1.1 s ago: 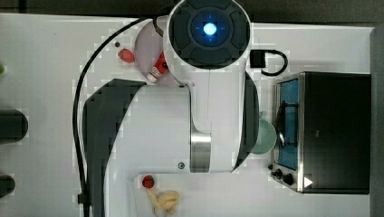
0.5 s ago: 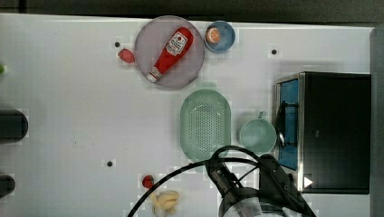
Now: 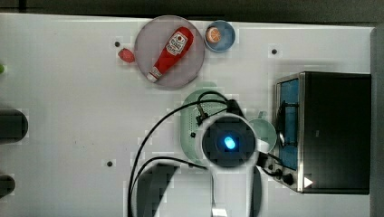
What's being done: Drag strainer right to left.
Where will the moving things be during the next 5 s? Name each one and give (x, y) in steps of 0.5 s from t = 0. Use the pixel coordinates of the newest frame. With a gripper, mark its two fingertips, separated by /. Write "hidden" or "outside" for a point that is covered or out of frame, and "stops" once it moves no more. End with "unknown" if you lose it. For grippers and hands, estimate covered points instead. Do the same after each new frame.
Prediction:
green oval strainer: (205, 126) (205, 126) (205, 126) (197, 127) (193, 128) (166, 129) (141, 132) (119, 131) (102, 129) (89, 128) (77, 127)
gripper: (220, 159)/(206, 129) (208, 157)/(200, 132) (191, 144)/(187, 119) (185, 144)/(181, 121) (176, 143)/(174, 119) (151, 143)/(149, 120) (124, 143)/(123, 119) (103, 144)/(102, 120) (89, 141)/(90, 117) (79, 141)/(80, 118) (68, 146)/(67, 122)

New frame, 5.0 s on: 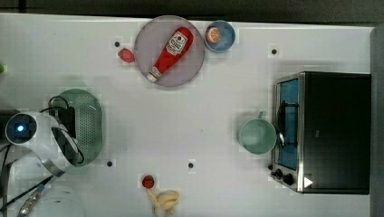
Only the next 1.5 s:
gripper: (67, 144)/(66, 120) (76, 146)/(70, 121) (152, 102)/(133, 66) (301, 130)/(283, 89)

